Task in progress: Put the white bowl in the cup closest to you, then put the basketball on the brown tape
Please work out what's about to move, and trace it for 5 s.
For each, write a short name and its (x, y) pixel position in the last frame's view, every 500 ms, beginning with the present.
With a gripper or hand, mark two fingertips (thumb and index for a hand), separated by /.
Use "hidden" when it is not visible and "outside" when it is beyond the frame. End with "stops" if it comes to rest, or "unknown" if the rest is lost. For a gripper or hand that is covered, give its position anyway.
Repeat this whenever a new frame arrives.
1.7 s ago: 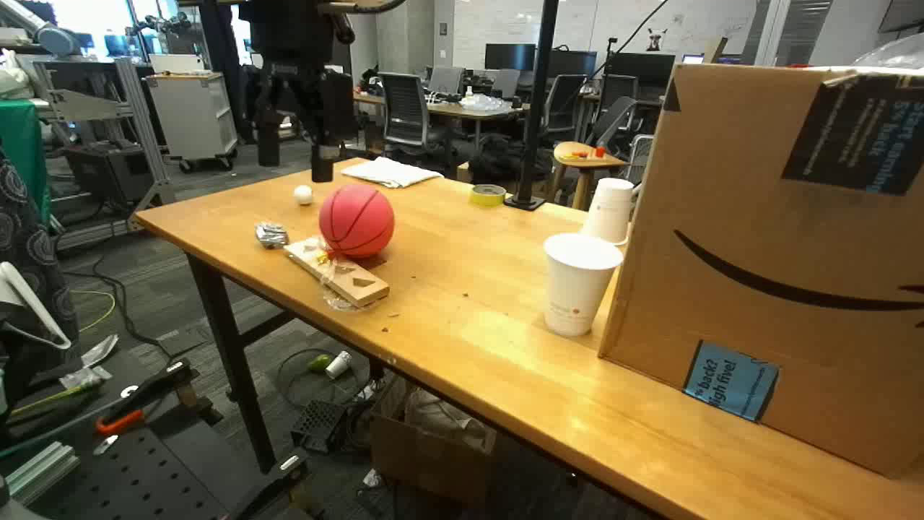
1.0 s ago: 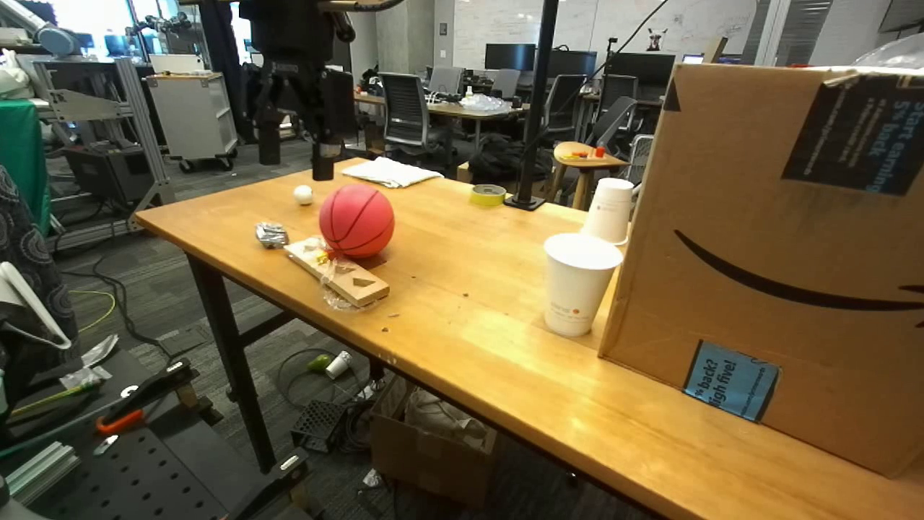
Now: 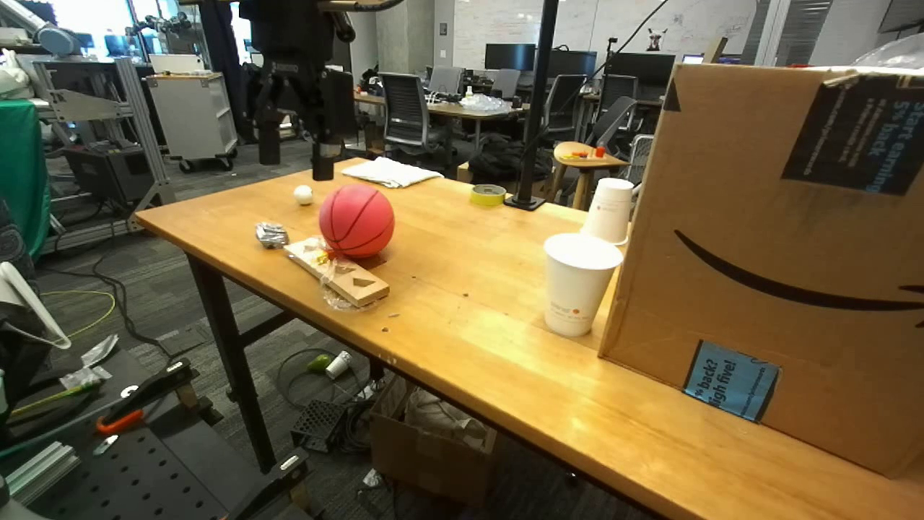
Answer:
hand on the left: outside outside outside (9, 92)/(36, 97) (41, 96)/(73, 100) (97, 107)/(131, 111) (130, 123)/(162, 128) (127, 141)/(158, 148) (87, 159)/(123, 170) (63, 173)/(101, 186) (69, 179)/(108, 191)
hand on the right: outside outside outside outside (36, 71)/(29, 82) (56, 76)/(46, 89) (71, 87)/(61, 98) (74, 97)/(63, 106) (78, 103)/(67, 111) stops
gripper: (323, 181)/(272, 167) (320, 182)/(269, 169) (303, 159)/(251, 147) (274, 139)/(218, 134) (254, 128)/(198, 125) (256, 110)/(203, 110) (267, 108)/(218, 109) (285, 118)/(240, 121) (319, 134)/(276, 138) (333, 162)/(290, 163) (320, 187)/(275, 185)

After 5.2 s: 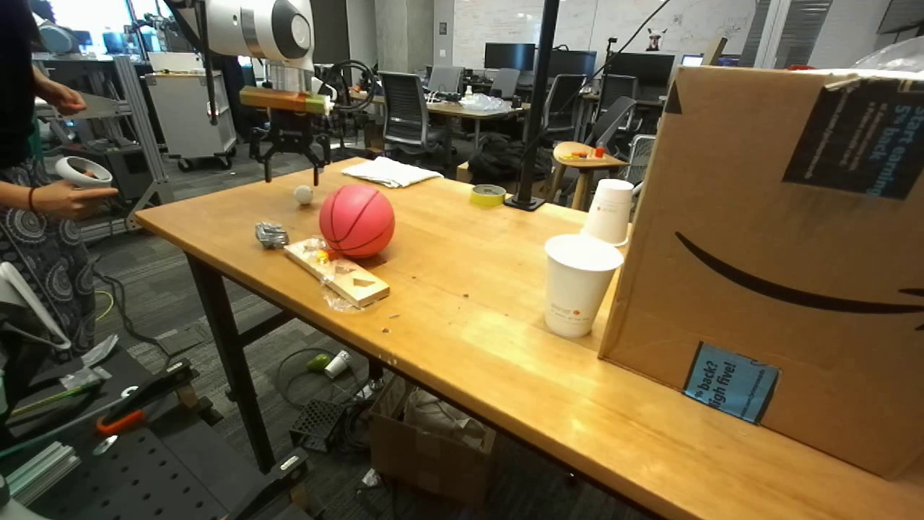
small white ball: (303, 195) (303, 195) (303, 195) (303, 195) (303, 195) (308, 195) (313, 195) (321, 185) (330, 174) (339, 163) (381, 146)
hand on the left: (79, 181)/(118, 191) (106, 187)/(142, 197) (110, 198)/(146, 207) (102, 203)/(139, 213) (93, 207)/(132, 220) (91, 209)/(129, 223) (90, 211)/(126, 225) (66, 193)/(102, 208) (40, 173)/(75, 188) (13, 153)/(48, 167) outside
hand on the right: (87, 105)/(75, 114) (93, 107)/(80, 116) (97, 111)/(85, 118) (99, 113)/(88, 120) (102, 115)/(91, 123) (102, 116)/(91, 123) (102, 117)/(91, 124) (98, 120)/(87, 127) (93, 123)/(82, 131) (88, 127)/(77, 134) (72, 139)/(62, 146)
gripper: (316, 186)/(272, 184) (311, 180)/(267, 177) (312, 182)/(269, 179) (322, 184)/(280, 181) (333, 188)/(293, 186) (337, 197)/(296, 194) (330, 204)/(303, 202) (326, 205)/(307, 203) (329, 196)/(310, 194) (348, 174)/(329, 173) (393, 158)/(373, 157)

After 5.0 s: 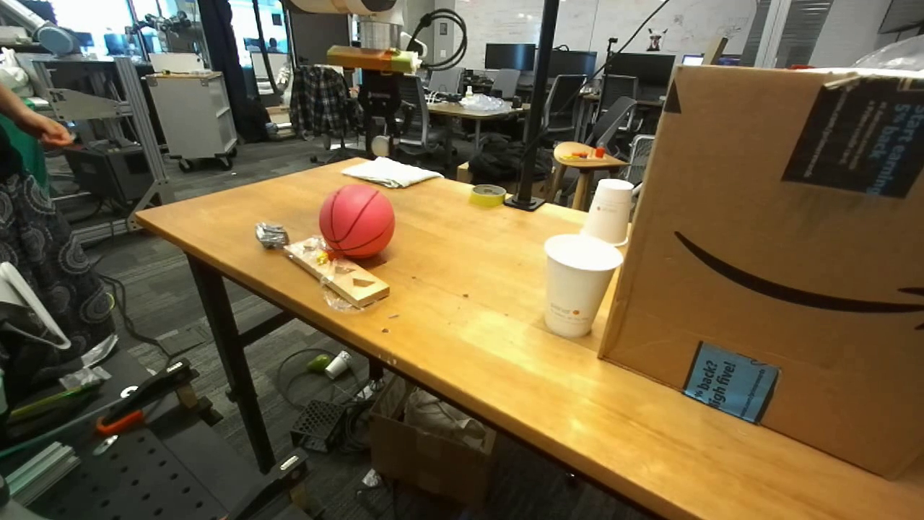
small white ball: (381, 146) (443, 145) (474, 155) (502, 165) (527, 174) (527, 171) (528, 168) (533, 168) (546, 165) (557, 156) (562, 145)
hand on the right: (72, 139)/(62, 146) (75, 150)/(63, 157) (73, 153)/(61, 160) (70, 155)/(59, 162) (68, 158)/(57, 165) (72, 158)/(60, 166) stops
gripper: (393, 158)/(373, 157) (455, 157)/(434, 156) (498, 156)/(475, 155) (530, 175)/(505, 172) (541, 191)/(515, 188) (542, 188)/(516, 185) (540, 184)/(514, 181) (548, 184)/(521, 183) (561, 181)/(534, 182) (575, 165)/(547, 171) (587, 147)/(559, 159)

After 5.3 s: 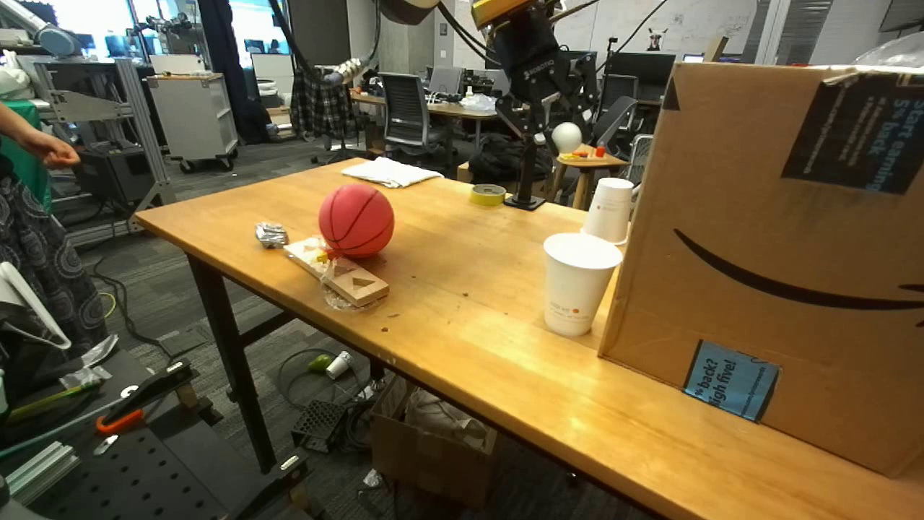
small white ball: (566, 137) (565, 164) (567, 182) (576, 182) (581, 202) (582, 231) hidden hidden hidden hidden hidden
gripper: (590, 143)/(561, 157) (592, 173)/(561, 187) (593, 188)/(561, 201) (602, 187)/(570, 201) (610, 195)/(577, 208) (623, 189)/(567, 212) (625, 175)/(556, 204) (599, 152)/(536, 182) (542, 133)/(492, 159) (466, 126)/(410, 151) (402, 122)/(343, 140)

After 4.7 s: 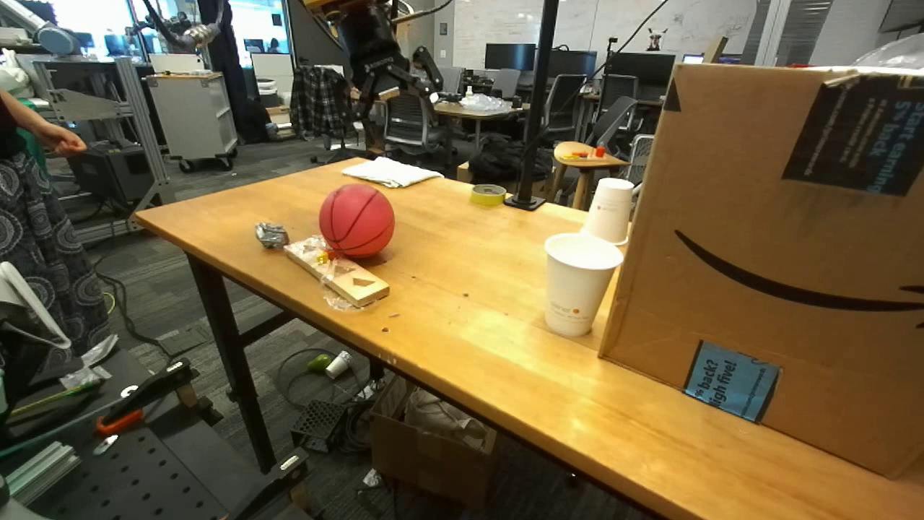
red toy basketball: (357, 221) (357, 221) (357, 221) (357, 221) (357, 221) (357, 221) (351, 224) (344, 217) (347, 191) (326, 146) (311, 129)
hand on the left: outside outside (4, 119)/(29, 133) (0, 129)/(14, 142) outside outside outside outside outside (28, 104)/(63, 115) (70, 124)/(102, 132)
gripper: (435, 124)/(378, 146) (370, 124)/(310, 137) (323, 137)/(265, 144) (333, 146)/(278, 154) (371, 161)/(316, 168) (383, 193)/(327, 197) (365, 211)/(315, 210) (343, 217)/(319, 215) (327, 196)/(324, 196) (302, 146)/(302, 146) (289, 132)/(288, 132)

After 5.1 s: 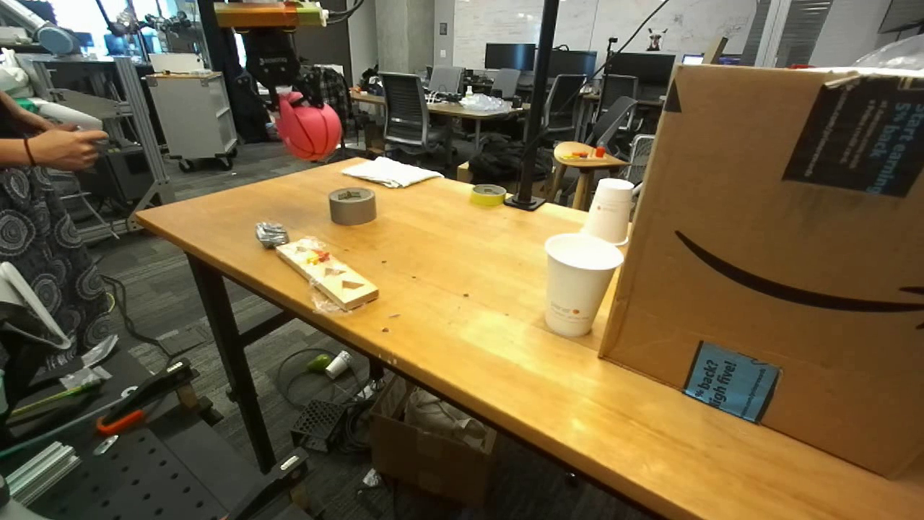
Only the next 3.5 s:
red toy basketball: (309, 127) (334, 140) (357, 168) (356, 168) (354, 169) stops
hand on the left: (75, 127)/(107, 134) (47, 154)/(82, 168) (23, 162)/(62, 176) (27, 146)/(67, 161) (30, 131)/(72, 147) (28, 123)/(70, 139) (23, 100)/(66, 116) (20, 85)/(64, 101)
hand on the right: (84, 147)/(72, 155) (67, 133)/(57, 142) (75, 136)/(65, 143) (90, 138)/(78, 145) (101, 140)/(88, 146) (92, 143)/(79, 149) (86, 147)/(74, 153) (82, 150)/(71, 156)
gripper: (291, 132)/(290, 132) (323, 147)/(320, 147) (366, 166)/(338, 174) (376, 161)/(331, 173) (361, 155)/(314, 165) (340, 148)/(291, 157) (341, 139)/(292, 149) (354, 106)/(305, 117)

